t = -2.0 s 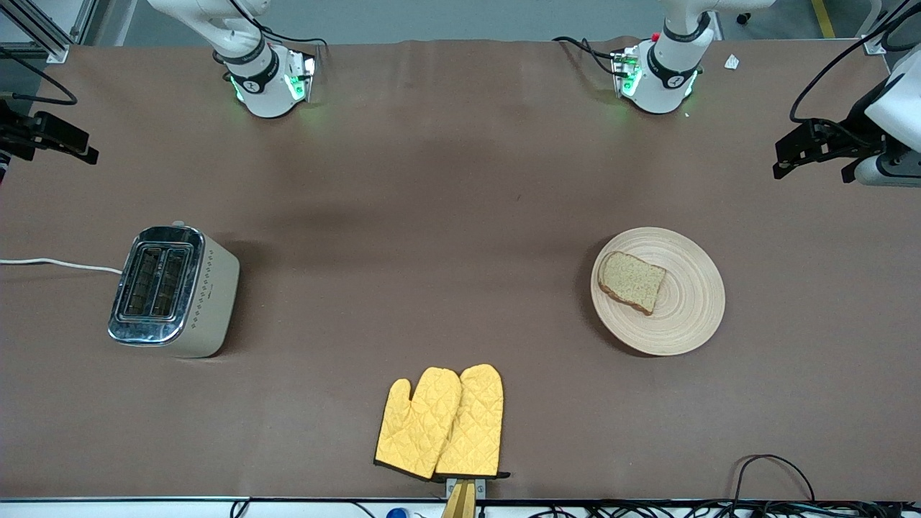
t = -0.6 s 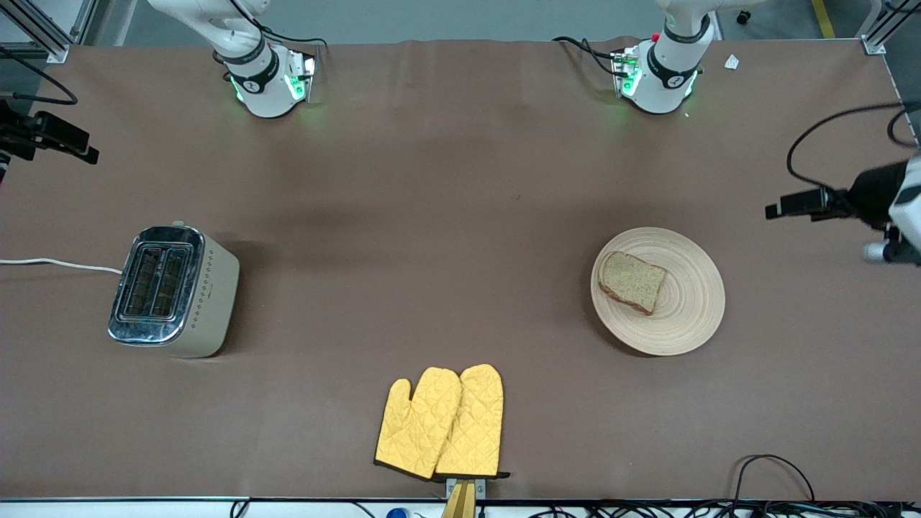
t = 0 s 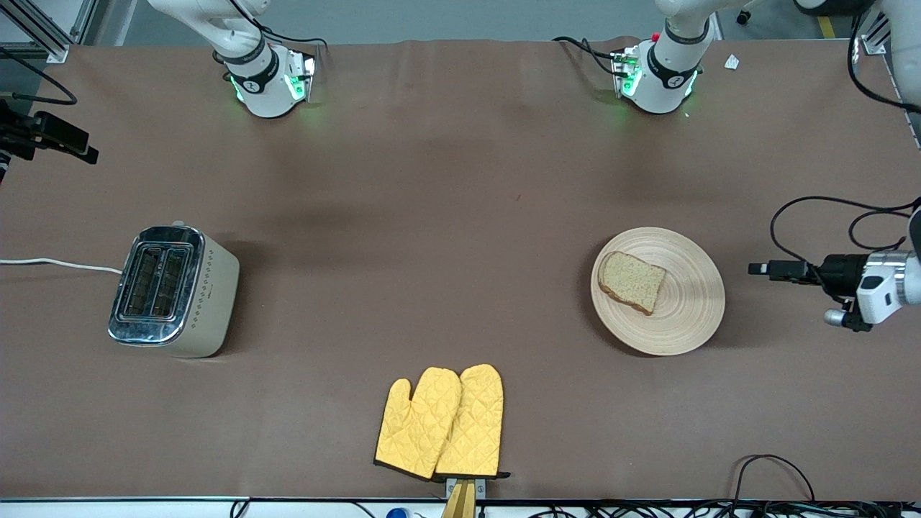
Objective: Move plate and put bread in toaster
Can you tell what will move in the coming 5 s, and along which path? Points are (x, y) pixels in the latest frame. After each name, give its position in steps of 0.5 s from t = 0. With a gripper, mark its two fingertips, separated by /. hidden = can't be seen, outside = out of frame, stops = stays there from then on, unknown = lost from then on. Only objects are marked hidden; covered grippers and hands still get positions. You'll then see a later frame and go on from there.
round wooden plate: (658, 291) (658, 291) (658, 291) (655, 291) (625, 298) (526, 297) (456, 294) (420, 291) (391, 288) stops
slice of bread: (632, 282) (632, 282) (632, 282) (629, 283) (599, 288) (501, 288) (432, 286) (399, 283) (371, 281) stops
robot's left gripper: (749, 269)/(769, 276) (712, 284)/(725, 292) (705, 289)/(713, 294) (709, 291)/(710, 292) (689, 299)/(690, 300) (596, 301)/(598, 302) (479, 291)/(481, 292) (447, 286)/(449, 287) (441, 288)/(450, 290) (473, 301)/(502, 304) (614, 309)/(651, 319)
robot's right gripper: (36, 155)/(95, 159) (36, 155)/(95, 159) (36, 155)/(95, 159) (36, 155)/(95, 159) (36, 155)/(95, 159) (32, 156)/(90, 160) (112, 205)/(162, 211) (245, 263)/(287, 275) (291, 287)/(328, 300) (329, 275)/(363, 293) (323, 270)/(357, 287)

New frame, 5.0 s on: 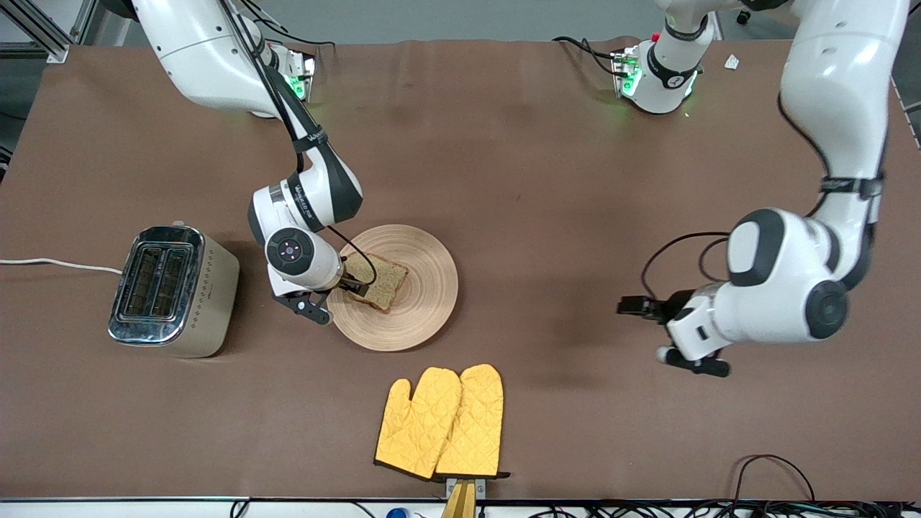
slice of bread: (371, 281) (371, 281) (371, 281) (372, 282) (373, 283) (367, 283) (336, 283) (306, 282) (252, 276) (171, 265) (139, 252)
robot's left gripper: (621, 308)/(659, 318) (701, 273)/(752, 286) (760, 249)/(820, 259) (787, 227)/(852, 237) (796, 217)/(863, 225) (800, 207)/(867, 213) (793, 208)/(855, 212) (790, 210)/(851, 210) (784, 209)/(845, 209) (793, 209)/(854, 208) (792, 208)/(854, 207)
robot's right gripper: (323, 270)/(357, 287) (331, 272)/(357, 285) (333, 273)/(355, 284) (329, 271)/(350, 280) (336, 270)/(354, 278) (343, 272)/(350, 275) (345, 269)/(346, 269) (310, 260)/(311, 260) (213, 259)/(214, 259) (140, 238)/(142, 238) (121, 246)/(123, 246)

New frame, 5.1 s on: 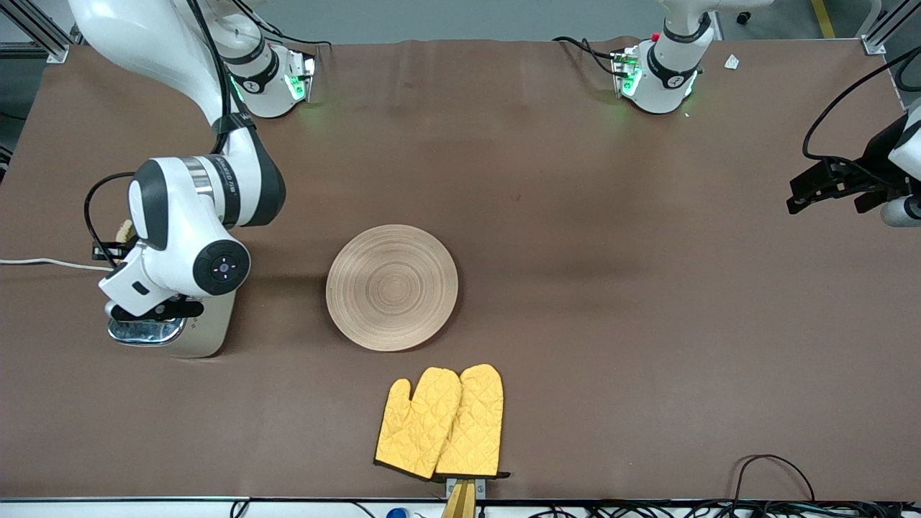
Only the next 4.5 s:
slice of bread: (132, 249) (131, 263) (122, 269) (120, 271) (121, 274) (124, 276) hidden hidden hidden (168, 286)
robot's right gripper: (122, 249)/(124, 249) (122, 266)/(124, 266) (113, 269)/(115, 269) (111, 270)/(113, 270) (108, 270)/(110, 270) (115, 273)/(116, 273) (150, 291)/(151, 291) (153, 298)/(189, 297) (132, 288)/(185, 295) (67, 247)/(120, 260)

